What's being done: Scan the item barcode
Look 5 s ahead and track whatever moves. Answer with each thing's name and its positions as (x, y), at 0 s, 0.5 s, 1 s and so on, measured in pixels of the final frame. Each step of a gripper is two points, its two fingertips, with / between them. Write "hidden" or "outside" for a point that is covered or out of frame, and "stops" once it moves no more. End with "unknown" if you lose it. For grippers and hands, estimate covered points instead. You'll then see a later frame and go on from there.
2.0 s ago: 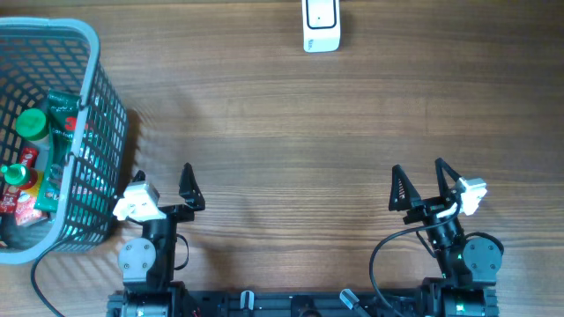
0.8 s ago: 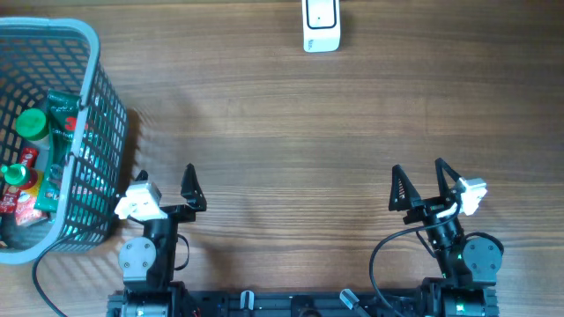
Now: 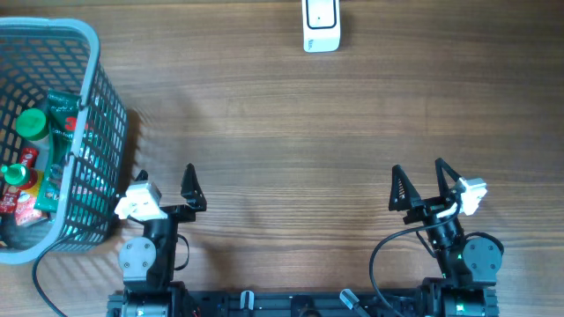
red sauce bottle with yellow label and green cap: (22, 177) (22, 177) (22, 177) (22, 177) hidden hidden (23, 177) (24, 177) (26, 178) (24, 165) (14, 93)
robot's left gripper: (146, 171)/(190, 166) (146, 171)/(190, 166) (155, 164)/(200, 166) (115, 121)/(169, 119) (75, 62)/(136, 44) (1, 122)/(31, 68) outside (8, 199)/(7, 151) (28, 193)/(28, 164) (18, 183)/(19, 165) outside

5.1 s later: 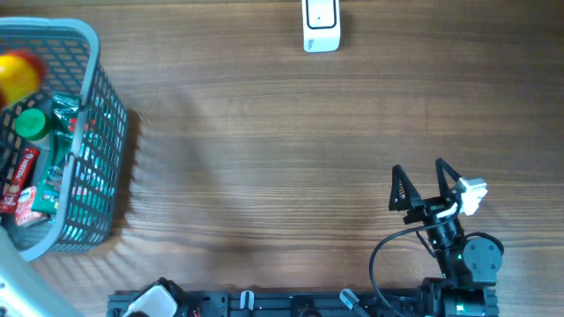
red sauce bottle with yellow label and green cap: (12, 79) (161, 90) (261, 114) (281, 133) (290, 124) (289, 130) stops
robot's left gripper: outside (147, 96)/(160, 79) (251, 110)/(267, 100) (273, 123)/(290, 117) (283, 119)/(299, 111) (275, 130)/(305, 114) (252, 94)/(296, 69) (7, 109)/(33, 46) (1, 190)/(21, 141) (29, 187)/(51, 148) (77, 168)/(90, 147)

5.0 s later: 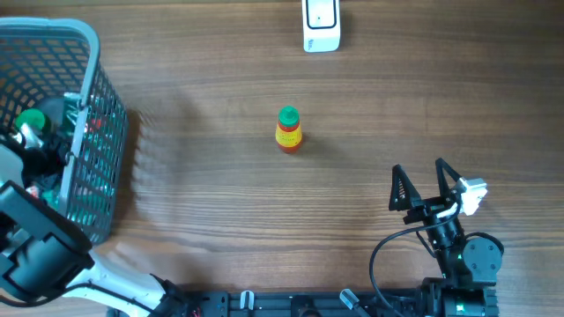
green 3M gloves packet: (67, 153) (36, 114) (25, 91) (172, 95) (226, 125) (241, 136) (246, 152) stops
robot's left gripper: (77, 168)/(90, 147) (54, 130)/(54, 129) outside (164, 96)/(164, 96) (230, 120)/(231, 119) (232, 145)/(232, 145) (217, 160)/(250, 134) (183, 103)/(224, 75) (22, 87)/(69, 36) outside (4, 158)/(11, 109)

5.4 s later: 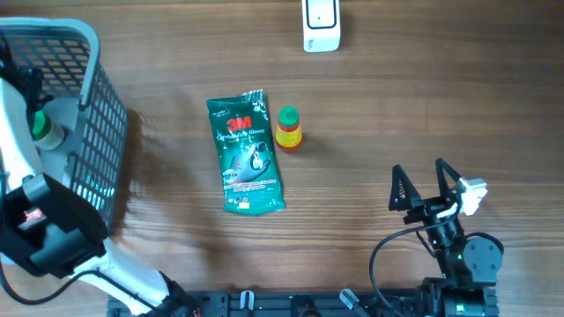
small jar with green lid: (39, 129) (40, 129) (42, 114) (45, 92) (48, 70) (304, 104) hidden hidden (328, 168) stops
robot's left gripper: (18, 135)/(27, 90) (31, 144)/(38, 102) (39, 145)/(44, 115) (26, 145)/(30, 117) (29, 93)/(32, 54) (278, 105)/(308, 91) (312, 167)/(341, 166) (308, 167)/(350, 158) (274, 125)/(327, 107) outside (11, 213)/outside

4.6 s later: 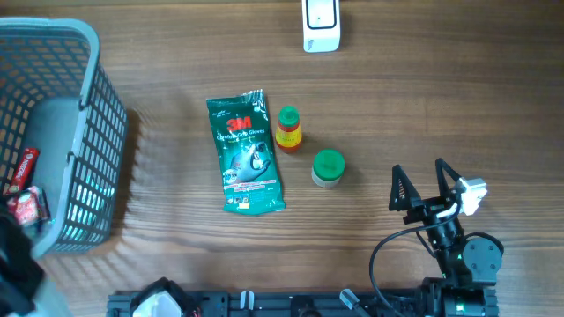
light teal wipes packet: (87, 192) (87, 192) (87, 192) (87, 192) (86, 180) (91, 113) hidden (285, 174) stops
robot's left gripper: outside (29, 213)/(15, 167) (58, 196)/(53, 154) (90, 215)/(87, 190) (71, 188)/(71, 187) (44, 98)/(44, 97) (236, 159)/(236, 159) (278, 178)/(288, 170) (265, 175)/(302, 148) (207, 164)/(245, 135) (60, 119)/(104, 76)

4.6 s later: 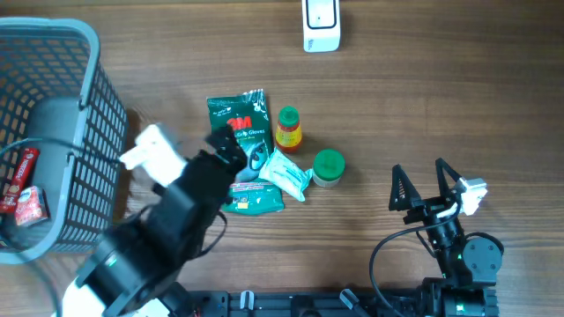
small red and white packet: (31, 206) hidden hidden (31, 206) hidden hidden hidden hidden hidden (54, 110) (56, 80)
grey plastic basket: (51, 139) (51, 139) (51, 139) (51, 139) (51, 139) (51, 139) (51, 139) (51, 139) (51, 139) (55, 140) (63, 142)
robot's left gripper: (192, 158)/(229, 128) outside/(38, 77) outside (19, 205)/(15, 159) (54, 219)/(62, 177) (35, 204)/(56, 170) (33, 207)/(65, 185) (25, 226)/(49, 208) (40, 210)/(41, 210) (71, 126)/(71, 125) (75, 93)/(75, 93)

